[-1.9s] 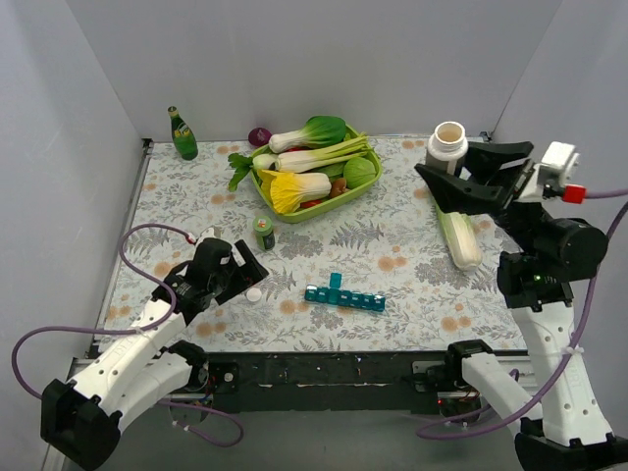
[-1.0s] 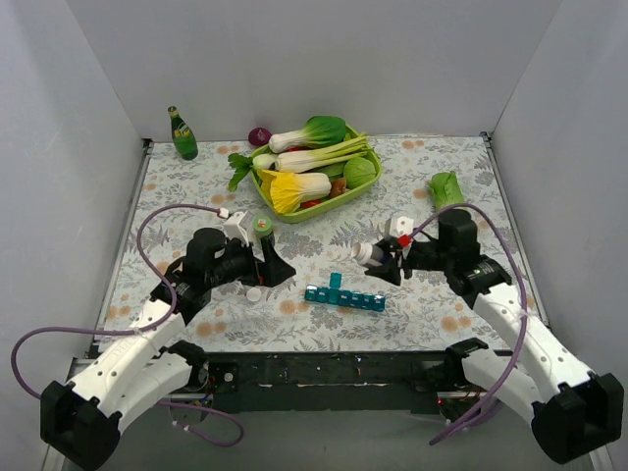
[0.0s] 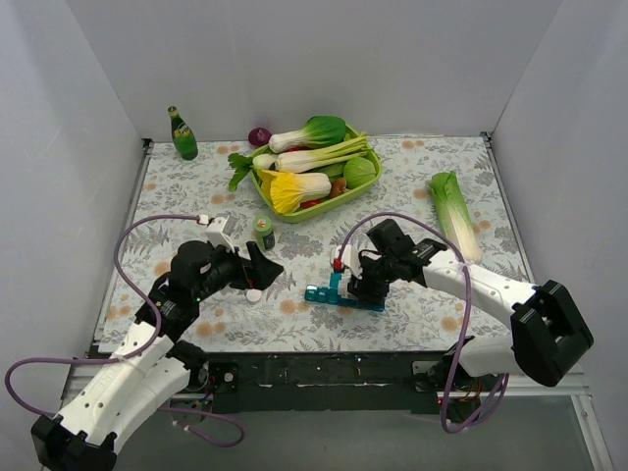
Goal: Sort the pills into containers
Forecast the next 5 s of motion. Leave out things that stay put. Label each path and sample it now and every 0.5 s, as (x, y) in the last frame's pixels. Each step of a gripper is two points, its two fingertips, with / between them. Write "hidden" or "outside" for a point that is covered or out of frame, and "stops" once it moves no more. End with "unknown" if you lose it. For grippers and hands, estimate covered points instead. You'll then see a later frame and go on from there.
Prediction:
white pill bottle: (354, 287) (352, 288) (350, 289) hidden hidden hidden hidden hidden (354, 275) (359, 275) (367, 275)
robot's left gripper: (254, 263)/(282, 266) (253, 261)/(280, 266) (253, 261)/(280, 266) (248, 257)/(276, 263) (246, 256)/(274, 262) (246, 257)/(274, 263) (246, 257)/(274, 263) (246, 257)/(274, 263) (248, 259)/(276, 263) (246, 300)/(276, 287) (239, 299)/(265, 290)
robot's right gripper: (357, 303)/(358, 284) (357, 310)/(357, 291) (357, 308)/(357, 290) (357, 306)/(356, 288) (356, 305)/(356, 287) (357, 305)/(356, 287) (357, 304)/(357, 286) (357, 305)/(356, 286) (353, 296)/(354, 276) (354, 287)/(358, 264) (355, 285)/(361, 262)

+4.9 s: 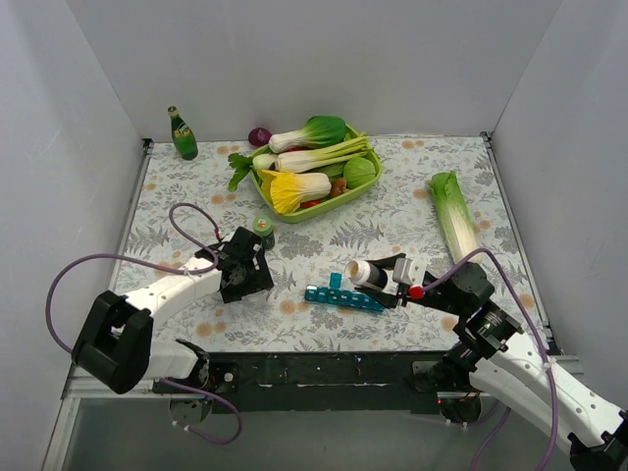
white pill bottle: (367, 275) (370, 277) (366, 284) (362, 278) (364, 275) (365, 275) (365, 276) (365, 278) (365, 279) (364, 280) (363, 287)
white bottle cap: hidden hidden hidden (336, 272) (341, 271) (345, 272) (347, 274) (348, 276) (348, 276) (347, 276) (347, 283)
robot's left gripper: (240, 297)/(266, 288) (243, 297)/(258, 293) (285, 280)/(296, 277) (334, 271)/(339, 266) (339, 270)/(344, 264) (338, 273)/(343, 267) (342, 274)/(348, 268) (344, 277)/(353, 273) (343, 276)/(352, 270) (342, 276)/(352, 270) (342, 283)/(351, 278)
robot's right gripper: (355, 285)/(361, 262) (356, 287)/(363, 264) (355, 295)/(360, 272) (354, 290)/(359, 268) (354, 285)/(359, 263) (354, 286)/(359, 264) (353, 288)/(357, 266) (357, 292)/(361, 270) (357, 289)/(361, 268) (357, 289)/(361, 268) (353, 301)/(358, 281)

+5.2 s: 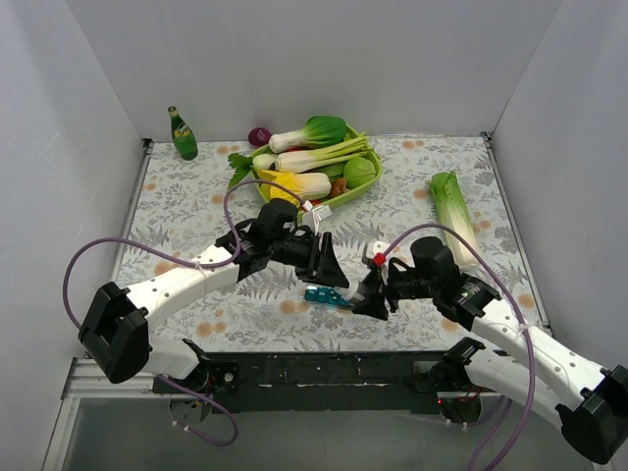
white pill bottle: (362, 293) (360, 291) (356, 283) (363, 267) (365, 263) (365, 265) (365, 277) (362, 296) (359, 280) (370, 256) (373, 254)
white bottle cap: (347, 289) (345, 288) (345, 276) (349, 263) (350, 259) (350, 261) (350, 273) (350, 291) (351, 272) (358, 250) (360, 249)
robot's left gripper: (341, 286)/(349, 285) (337, 281)/(347, 292) (310, 244)/(321, 258) (316, 255)/(332, 238) (337, 265)/(354, 251) (347, 261)/(356, 254) (347, 268)/(355, 265) (349, 282)/(352, 289) (315, 233)/(328, 247) (331, 251)/(354, 237) (346, 255)/(366, 243)
robot's right gripper: (351, 309)/(354, 290) (344, 306)/(345, 291) (347, 304)/(348, 285) (357, 277)/(363, 254) (360, 272)/(366, 250) (360, 274)/(366, 253) (356, 290)/(361, 269) (351, 315)/(351, 299) (352, 297)/(353, 277) (368, 263)/(375, 242) (369, 263)/(376, 242)

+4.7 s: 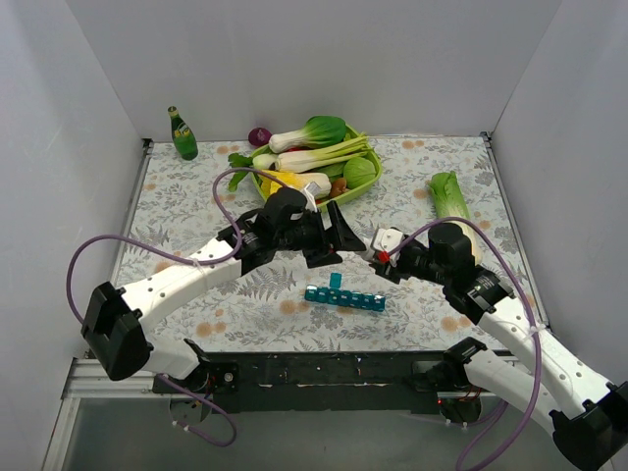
white pill bottle: (373, 253) (372, 258) (370, 277) (367, 287) (365, 279) (369, 272) (371, 278) (367, 296) (365, 290) (370, 278) (373, 277)
white bottle cap: (360, 248) (359, 253) (356, 271) (354, 280) (354, 273) (355, 269) (357, 275) (354, 290) (353, 283) (357, 274) (359, 273)
robot's left gripper: (342, 258)/(364, 245) (349, 253)/(366, 243) (357, 256)/(366, 254) (346, 270)/(352, 297) (322, 252)/(338, 259) (342, 270)/(360, 263) (353, 272)/(362, 270) (350, 294)/(352, 306) (330, 256)/(341, 276) (340, 271)/(359, 263) (352, 274)/(365, 268)
robot's right gripper: (369, 262)/(376, 242) (369, 264)/(376, 243) (366, 275)/(373, 255) (355, 305)/(355, 288) (359, 289)/(361, 269) (363, 282)/(366, 260) (364, 286)/(367, 264) (355, 324)/(354, 307) (356, 308)/(357, 290) (367, 286)/(371, 264) (369, 285)/(373, 263)

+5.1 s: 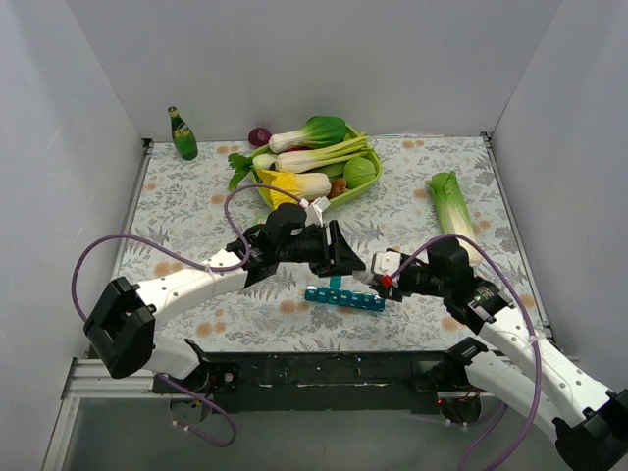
white pill bottle: (373, 277) (367, 286) (368, 286) (376, 274) (380, 271) (381, 272) (370, 290) (365, 296) (375, 258) (380, 252) (381, 252)
white bottle cap: (359, 273) (355, 279) (357, 277) (364, 267) (366, 267) (368, 269) (358, 284) (353, 289) (362, 253) (368, 249) (368, 249)
robot's left gripper: (355, 271)/(365, 266) (354, 276)/(361, 279) (340, 263)/(347, 297) (343, 267)/(364, 268) (355, 268)/(374, 263) (361, 268)/(370, 266) (351, 280)/(353, 291) (334, 254)/(338, 289) (334, 271)/(352, 266) (356, 256)/(373, 245) (365, 250)/(373, 245)
robot's right gripper: (369, 285)/(372, 263) (364, 298)/(368, 277) (359, 309)/(360, 295) (367, 281)/(371, 260) (368, 282)/(373, 260) (369, 283)/(373, 262) (357, 307)/(356, 287) (360, 314)/(358, 299) (369, 268)/(375, 245) (377, 263)/(382, 240) (377, 263)/(383, 241)

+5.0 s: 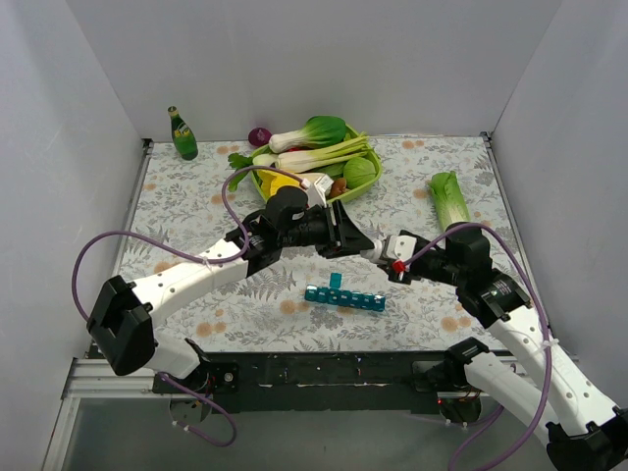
white pill bottle: (381, 252) (372, 280) (370, 286) (371, 288) (370, 288) (368, 288) (324, 283) (241, 247) (200, 204) hidden hidden
white bottle cap: (368, 249) (367, 271) (368, 277) (369, 280) (368, 279) (366, 279) (321, 273) hidden hidden hidden hidden
robot's left gripper: (365, 250)/(374, 245) (358, 275)/(361, 283) (347, 252)/(357, 281) (361, 266)/(377, 283) (370, 269)/(381, 281) (371, 270)/(379, 279) (328, 266)/(339, 272) (217, 240)/(230, 237) (186, 186)/(198, 182) (174, 181)/(203, 169) (206, 190)/(232, 182)
robot's right gripper: (377, 264)/(383, 241) (360, 300)/(362, 282) (361, 303)/(362, 286) (362, 303)/(363, 285) (362, 303)/(363, 285) (362, 303)/(364, 285) (364, 312)/(366, 279) (368, 308)/(374, 273) (373, 304)/(375, 269) (374, 305)/(372, 270) (378, 319)/(372, 285)

